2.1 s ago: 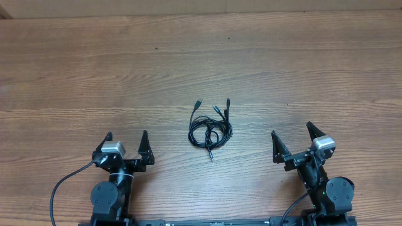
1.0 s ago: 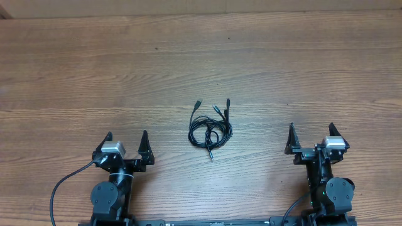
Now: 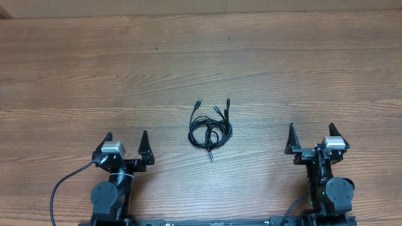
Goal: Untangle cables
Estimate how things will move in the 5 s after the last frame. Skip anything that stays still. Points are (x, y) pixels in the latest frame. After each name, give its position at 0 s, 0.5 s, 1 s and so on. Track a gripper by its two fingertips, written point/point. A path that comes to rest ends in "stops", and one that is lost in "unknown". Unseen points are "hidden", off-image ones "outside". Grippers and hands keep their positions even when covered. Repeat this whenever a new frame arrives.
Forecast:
robot's left gripper: (113, 133)/(145, 132) (113, 133)/(145, 132) (112, 133)/(144, 131) (112, 133)/(144, 131) (113, 133)/(145, 132) (114, 137)/(146, 136) (112, 136)/(145, 135) (115, 133)/(147, 131) (117, 131)/(148, 128) stops

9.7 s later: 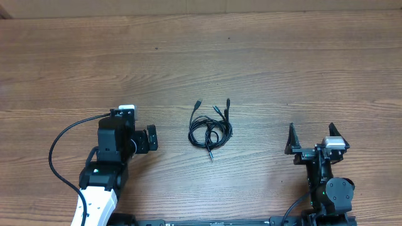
robot's left gripper: (122, 129)/(153, 127) (122, 129)/(153, 127) (122, 129)/(153, 127) (122, 129)/(153, 127) (122, 129)/(153, 127) (124, 129)/(154, 128) (123, 118)/(155, 119) (130, 105)/(162, 115) (167, 118)/(192, 136) (176, 121)/(200, 139) (172, 128)/(199, 136)

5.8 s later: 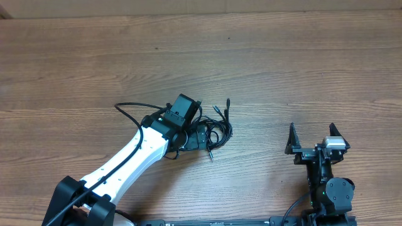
black cable bundle: (211, 129) (211, 129) (211, 129) (211, 129) (210, 130) (210, 130) (210, 130) (211, 131) (212, 133) (214, 135) (216, 138)
robot's left gripper: (171, 145)/(200, 141) (177, 143)/(197, 134) (174, 154)/(198, 140) (175, 152)/(197, 136) (181, 145)/(191, 138) (188, 141)/(194, 138) (190, 140)/(190, 140) (189, 137)/(189, 137) (191, 128)/(192, 128) (191, 128)/(192, 128) (194, 126)/(194, 127)

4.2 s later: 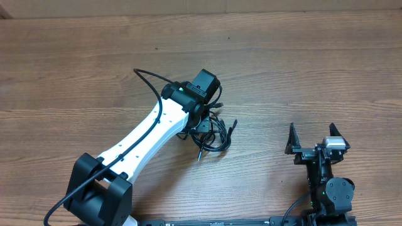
black cable bundle: (213, 134) (215, 136) (217, 139) (219, 140) stops
robot's left gripper: (191, 128)/(192, 128) (191, 128)/(192, 128) (200, 124)/(200, 124) (209, 127)/(209, 127) (205, 124)/(217, 134) (180, 118)/(209, 128) (157, 111)/(188, 110) stops
robot's right gripper: (293, 126)/(328, 125) (293, 126)/(328, 125) (270, 136)/(296, 126) (259, 163)/(270, 143) (252, 153)/(267, 141) (244, 139)/(262, 133) (216, 148)/(235, 130) (208, 143)/(224, 129) (212, 146)/(221, 138) (209, 151)/(216, 143) (211, 148)/(222, 137)

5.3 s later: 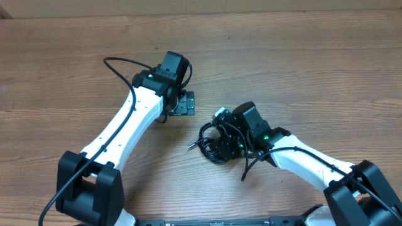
black cable bundle: (217, 143) (217, 143) (217, 143) (216, 147) (214, 144) (210, 137) (210, 133) (212, 136) stops
robot's left gripper: (156, 110)/(187, 108) (156, 110)/(187, 108) (157, 109)/(187, 108) (157, 109)/(187, 107) (157, 109)/(187, 107) (164, 107)/(194, 111) (169, 110)/(198, 114) (171, 115)/(198, 121) (167, 111)/(196, 117) (168, 108)/(197, 112) (168, 108)/(197, 111)
robot's right gripper: (212, 147)/(222, 137) (211, 145)/(220, 135) (212, 146)/(218, 140) (213, 145)/(213, 145) (212, 143)/(212, 143) (205, 127)/(205, 127) (205, 123)/(205, 123) (206, 117)/(206, 117) (210, 130)/(216, 124) (207, 137)/(210, 134) (206, 140)/(208, 138)

